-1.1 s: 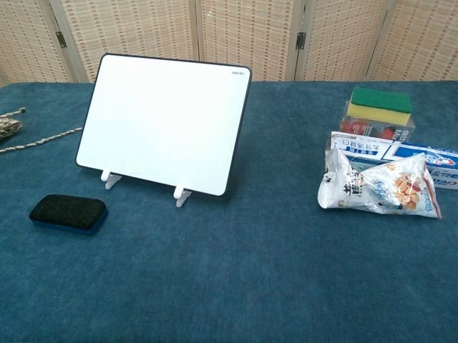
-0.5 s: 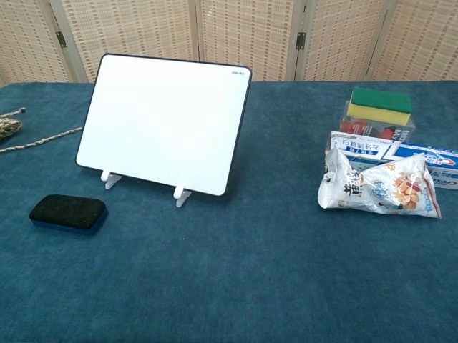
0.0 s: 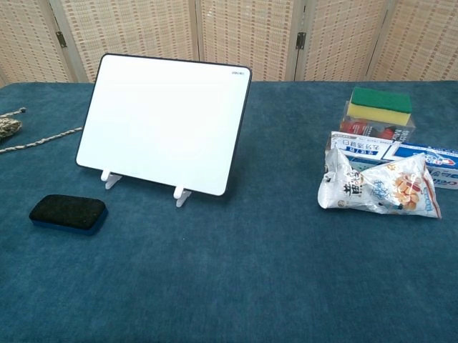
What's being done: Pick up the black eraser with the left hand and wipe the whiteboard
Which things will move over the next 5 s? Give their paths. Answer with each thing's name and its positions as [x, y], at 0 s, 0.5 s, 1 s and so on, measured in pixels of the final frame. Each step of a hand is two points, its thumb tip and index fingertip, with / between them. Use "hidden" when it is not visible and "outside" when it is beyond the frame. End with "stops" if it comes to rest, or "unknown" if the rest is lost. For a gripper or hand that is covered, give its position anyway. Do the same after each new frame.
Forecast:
black and blue eraser: [69, 214] [69, 214] [69, 214] [69, 214] [66, 214] [53, 154] [97, 109] [137, 89] [151, 90] [156, 96] [160, 100]
left robot hand: outside [26, 223]/[51, 177] [55, 226]/[78, 184] [61, 227]/[79, 192] [65, 224]/[73, 197] [48, 167]/[54, 137] [96, 125]/[100, 92] [137, 103]/[139, 71] [152, 102]/[153, 73] [156, 108]/[160, 74] [162, 113]/[170, 61]

